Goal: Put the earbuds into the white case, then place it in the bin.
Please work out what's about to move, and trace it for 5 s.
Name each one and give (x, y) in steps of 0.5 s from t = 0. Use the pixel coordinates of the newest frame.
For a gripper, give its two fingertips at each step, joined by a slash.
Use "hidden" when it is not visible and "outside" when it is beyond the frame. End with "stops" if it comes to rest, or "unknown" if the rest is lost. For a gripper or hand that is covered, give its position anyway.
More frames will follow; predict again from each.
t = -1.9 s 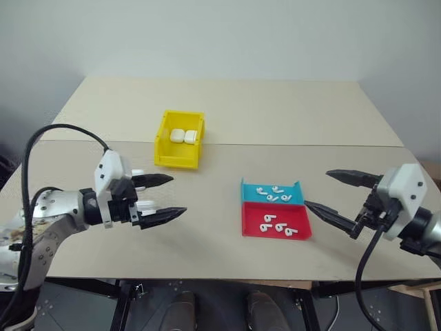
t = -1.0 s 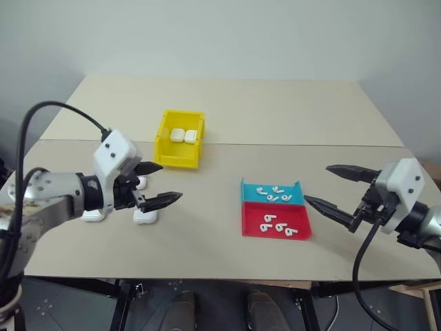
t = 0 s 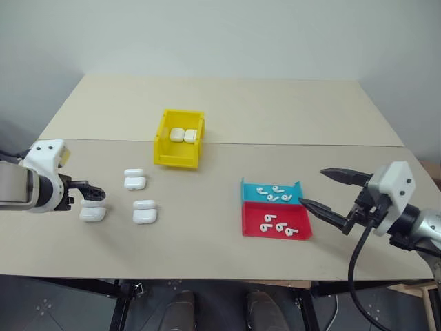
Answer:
left gripper: (66, 185)/(105, 196) (66, 197)/(106, 203) (71, 200)/(110, 205) (74, 206)/(112, 211) (74, 206)/(112, 211) (75, 208)/(109, 212) (76, 211)/(102, 218) (79, 210)/(105, 218) stops

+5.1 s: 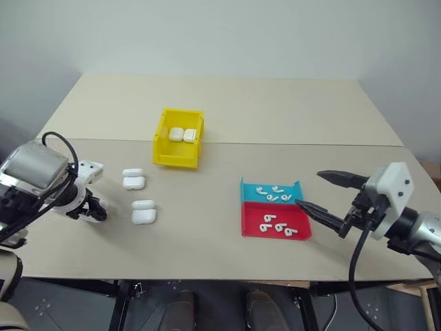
white earbud charging case: (92, 210) (109, 156) (170, 133) (201, 157) (220, 171) (220, 169) (219, 170) (219, 170) (218, 170) (227, 166) (239, 164)
white earbud: (265, 227) (265, 227) (265, 227) (265, 227) (265, 227) (265, 227) hidden hidden hidden hidden (269, 135)
left gripper: (81, 209)/(105, 218) (102, 160)/(123, 167) (166, 134)/(185, 149) (197, 154)/(214, 178) (216, 165)/(231, 195) (216, 164)/(231, 193) (216, 166)/(231, 194) (215, 166)/(231, 194) (214, 166)/(230, 194) (224, 161)/(237, 190) (235, 158)/(246, 186)
right gripper: (316, 173)/(295, 201) (316, 167)/(294, 193) (302, 167)/(283, 194) (288, 194)/(279, 214) (273, 211)/(274, 227) (265, 216)/(264, 230) (264, 219)/(263, 230) (264, 221)/(263, 229) (264, 223)/(264, 228) (269, 170)/(264, 177) (269, 131)/(261, 139)

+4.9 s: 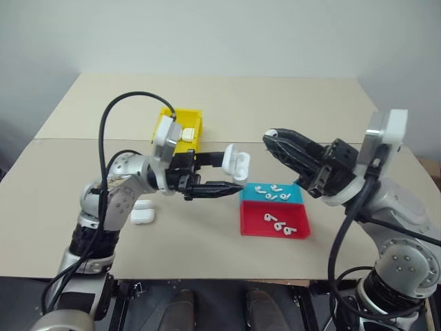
white earbud charging case: (236, 164) (248, 162) (253, 162) (253, 164) (249, 162) (244, 160) (236, 158) (229, 155) stops
white earbud: (271, 134) (263, 139) (260, 142) (258, 147) (254, 151) (249, 152) (241, 150) (233, 147) (231, 146) stops
left gripper: (233, 159)/(244, 187) (245, 156)/(256, 185) (251, 155)/(261, 185) (250, 158)/(260, 188) (246, 156)/(258, 184) (241, 154)/(255, 181) (234, 152)/(247, 179) (226, 149)/(240, 176) (224, 148)/(239, 175) stops
right gripper: (270, 130)/(263, 138) (263, 135)/(255, 143) (260, 137)/(253, 145) (258, 141)/(250, 150) (265, 137)/(251, 159) (279, 140)/(266, 170) (267, 162)/(265, 183) (258, 178)/(258, 191) (258, 182)/(258, 192) stops

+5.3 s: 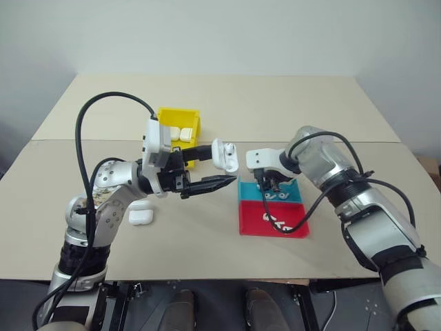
white earbud charging case: (225, 157) (227, 153) (242, 156) (251, 160) (257, 165) (258, 166) (258, 168) (257, 166) (263, 167) (270, 170) (265, 166)
white earbud: (229, 149) (231, 146) (246, 148) (255, 152) (261, 157) (261, 158) (262, 160) (261, 159) (267, 160) (274, 164) hidden
white earbud: hidden (288, 150) (276, 150) (270, 154) (268, 159) (266, 165) (264, 171) (263, 171) (269, 173) (276, 177) hidden
left gripper: (222, 151)/(237, 177) (224, 148)/(238, 175) (238, 149)/(252, 178) (248, 153)/(261, 182) (254, 158)/(266, 187) (255, 160)/(266, 188) (256, 162)/(266, 189) (255, 160)/(265, 187) (260, 160)/(271, 187) (265, 161)/(275, 188) (258, 157)/(270, 182)
right gripper: (259, 184)/(258, 190) (283, 153)/(278, 160) (278, 146)/(271, 154) (273, 150)/(265, 159) (270, 156)/(263, 164) (268, 161)/(261, 171) (266, 165)/(259, 177) (265, 166)/(255, 195) (269, 160)/(263, 179) (271, 151)/(271, 154) (275, 161)/(275, 164)

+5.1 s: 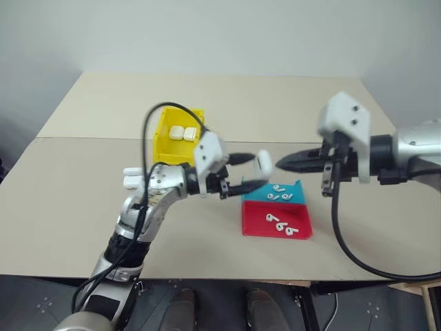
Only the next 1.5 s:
white earbud charging case: (264, 165) hidden hidden (172, 148)
left gripper: (257, 157)/(269, 181) (203, 134)/(223, 145) (167, 130)/(194, 132) (155, 121)/(191, 124)
right gripper: (276, 163)/(276, 165) (266, 157)/(266, 160) (259, 161)/(259, 163) (261, 163)/(261, 165)

